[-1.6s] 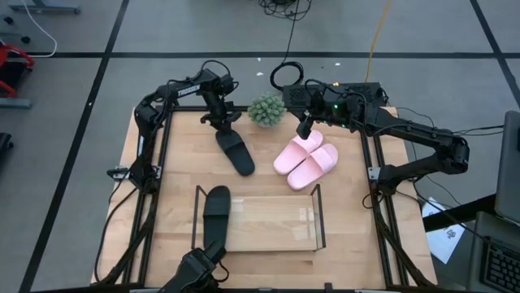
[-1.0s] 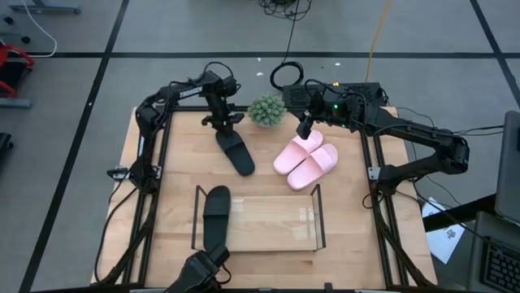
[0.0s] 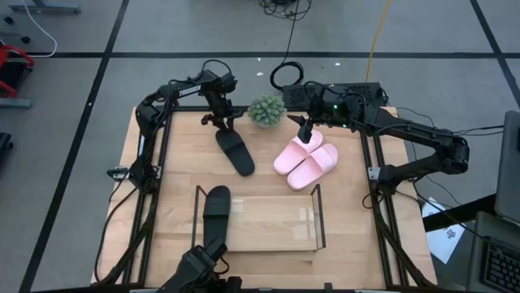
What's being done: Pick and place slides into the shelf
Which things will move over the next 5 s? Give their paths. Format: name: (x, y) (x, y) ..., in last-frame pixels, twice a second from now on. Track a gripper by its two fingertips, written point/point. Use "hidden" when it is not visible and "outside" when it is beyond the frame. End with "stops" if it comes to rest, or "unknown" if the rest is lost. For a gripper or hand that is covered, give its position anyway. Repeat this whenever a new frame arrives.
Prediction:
black slide sandal: (235, 152) (235, 153) (236, 154) (236, 156) (236, 158) (237, 160) (237, 160) (237, 160) (240, 164) stops
robot's left gripper: (228, 134)/(233, 133) (226, 136)/(231, 135) (228, 140)/(233, 139) (226, 148)/(231, 147) (225, 142)/(230, 141) (226, 144)/(231, 143) (225, 145)/(230, 144) (223, 149)/(228, 149) (226, 150)/(231, 150) stops
robot's right gripper: (288, 116)/(291, 108) (288, 116)/(291, 108) (288, 116)/(291, 108) (289, 118)/(292, 110) (289, 118)/(292, 110) (290, 119)/(293, 111) (289, 121)/(292, 113) (287, 125)/(290, 117) stops

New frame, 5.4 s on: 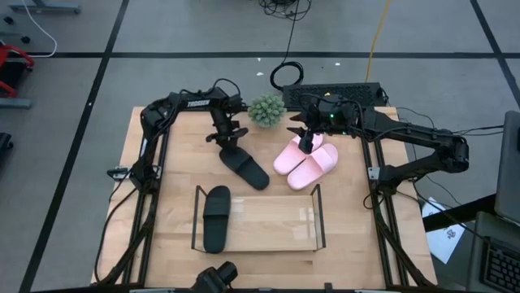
black slide sandal: (245, 168) (248, 170) (251, 172) (256, 174) (260, 176) stops
robot's left gripper: (231, 156)/(236, 155) (235, 158)/(239, 157) (240, 160)/(244, 159) (243, 162)/(246, 162) (245, 167)/(245, 167) (244, 164)/(244, 164) (236, 158)/(236, 158) (232, 152)/(232, 152) (217, 122)/(218, 122) (215, 112)/(216, 112) (215, 111)/(215, 111)
robot's right gripper: (287, 128)/(290, 120) (288, 129)/(290, 121) (288, 129)/(290, 121) (288, 129)/(290, 121) (288, 129)/(290, 121) (288, 129)/(290, 121) (288, 129)/(290, 121) (284, 138)/(284, 129) (267, 164)/(265, 155) (270, 171)/(267, 164) (264, 173)/(261, 166)

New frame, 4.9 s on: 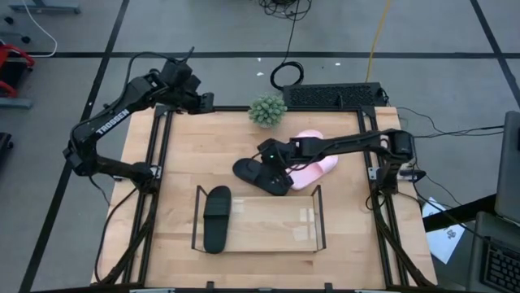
black slide sandal: (261, 177) (258, 172) (256, 167) (249, 159) (249, 145) (253, 140) (252, 140) (251, 138) (250, 139) (249, 140) (247, 141)
robot's left gripper: (214, 111)/(215, 111) (214, 110)/(215, 110) (214, 110)/(215, 110) (214, 110)/(215, 110) (218, 114)/(219, 114) (223, 116)/(224, 117) (218, 117)/(225, 116) (222, 122)/(229, 119) (229, 120)/(235, 117) (234, 124)/(235, 124) (233, 122)/(234, 122)
robot's right gripper: (264, 175)/(260, 168) (261, 172)/(257, 165) (253, 163)/(251, 160) (246, 147)/(246, 147) (251, 132)/(251, 132) (253, 130)/(253, 130) (254, 126)/(254, 126) (253, 122)/(253, 122) (251, 126)/(251, 126) stops

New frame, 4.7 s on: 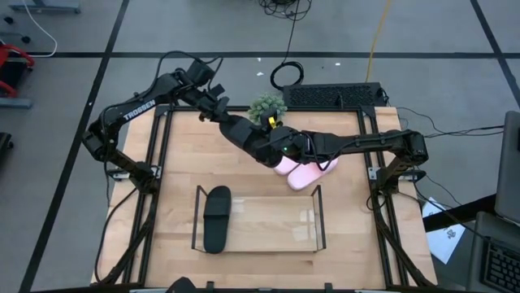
black slide sandal: (249, 141) (245, 142) (241, 143) (236, 161) (232, 191) (232, 210) (238, 212) (243, 215) stops
robot's left gripper: (234, 124)/(235, 124) (232, 120)/(233, 120) (232, 121)/(232, 121) (214, 140)/(215, 140) (228, 167)/(228, 167) (235, 181)/(235, 182) (244, 186)/(244, 186) (248, 191)/(248, 191) stops
robot's right gripper: (251, 128)/(251, 127) (252, 132)/(251, 129) (274, 116)/(275, 107) (296, 88)/(303, 76) (297, 81)/(306, 69) (303, 72)/(313, 61) (308, 64)/(318, 53) stops

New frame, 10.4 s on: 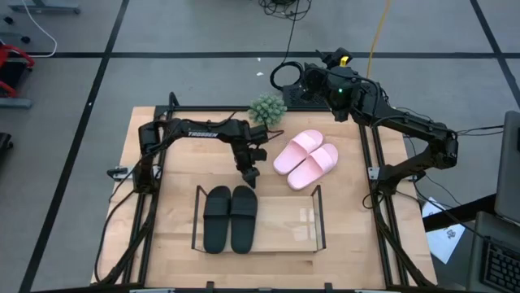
pink slide sandal: (298, 152) (298, 152) (298, 152) (298, 152) (298, 152) (298, 152) (298, 152) (298, 152) (295, 152) (291, 152) (292, 142)
robot's left gripper: (250, 182)/(254, 189) (255, 141)/(259, 148) (222, 90)/(230, 98) (210, 79)/(219, 86) stops
robot's right gripper: (307, 63)/(317, 52) (309, 68)/(318, 57) (314, 90)/(322, 78) (308, 108)/(315, 100) (311, 127)/(316, 123) (309, 138)/(314, 135) (307, 143)/(311, 140) (308, 144)/(312, 140) (301, 148)/(305, 146) (300, 144)/(300, 144) (301, 132)/(301, 132)

